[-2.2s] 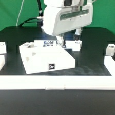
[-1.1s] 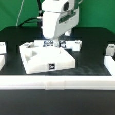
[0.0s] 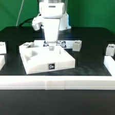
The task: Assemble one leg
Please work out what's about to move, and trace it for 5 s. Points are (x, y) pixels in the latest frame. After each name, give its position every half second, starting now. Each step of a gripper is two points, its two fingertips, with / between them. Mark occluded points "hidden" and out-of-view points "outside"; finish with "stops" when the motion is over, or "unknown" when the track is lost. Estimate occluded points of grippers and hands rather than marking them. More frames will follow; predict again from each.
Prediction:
white square tabletop: (46, 59) (46, 59) (46, 59) (46, 59) (44, 60) (44, 60) (57, 62) (72, 66) (84, 68) (86, 68) (86, 68)
gripper: (51, 50)/(51, 43) (46, 50)/(45, 43) (45, 53)/(42, 47) (43, 54)/(42, 49) (43, 51)/(42, 51) (43, 51)/(42, 51) (56, 53)/(56, 52) (71, 56)/(71, 56) (84, 60)/(83, 59) (84, 60)/(83, 59) (85, 63)/(82, 56)

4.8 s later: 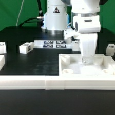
gripper: (84, 62)/(83, 57) (85, 64)/(82, 56) (90, 50)/(91, 44) (95, 45)/(97, 39) (89, 45)/(100, 41) (97, 43)/(114, 42) (100, 42)/outside (104, 42)/outside (100, 42)/outside (101, 43)/outside (100, 47)/outside

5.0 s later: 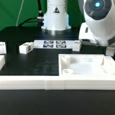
white table leg: (111, 50) (111, 50) (108, 50) (106, 44) (105, 40) (106, 39) (104, 37) (103, 37) (102, 38) (101, 38) (105, 42)
gripper: (100, 47)/outside (101, 48)/outside (106, 48)/(113, 49) (105, 48)/(112, 49) (101, 36)/(109, 36) (103, 38)/(111, 38) (100, 36)/(108, 36) (99, 36)/(108, 35) (102, 35)/(111, 34) (95, 37)/(104, 36) (99, 39)/(108, 39)

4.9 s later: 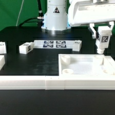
white table leg: (103, 40) (111, 50) (111, 50) (110, 54) (110, 58) (109, 60) stops
gripper: (97, 38)/(106, 37) (106, 48)/outside (107, 49)/outside (106, 53)/outside (104, 54)/(114, 54) (104, 58)/(114, 57) (101, 59)/outside (98, 59)/outside (99, 52)/outside (96, 55)/outside (98, 53)/outside

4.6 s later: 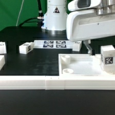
gripper: (95, 55)/outside (98, 54)/outside (102, 53)/(114, 51) (103, 53)/(114, 52) (107, 51)/outside (109, 51)/outside (100, 52)/outside (97, 55)/outside (98, 57)/outside (102, 55)/(111, 52) (101, 55)/(112, 54)

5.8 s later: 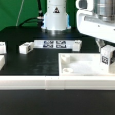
gripper: (105, 53)/(114, 56) (108, 53)/(114, 57) (108, 51)/outside (104, 51)/outside (99, 54)/outside (100, 56)/outside (100, 57)/outside (104, 57)/(114, 56) (103, 56)/(114, 57) (104, 56)/(111, 59) (105, 55)/(110, 60)

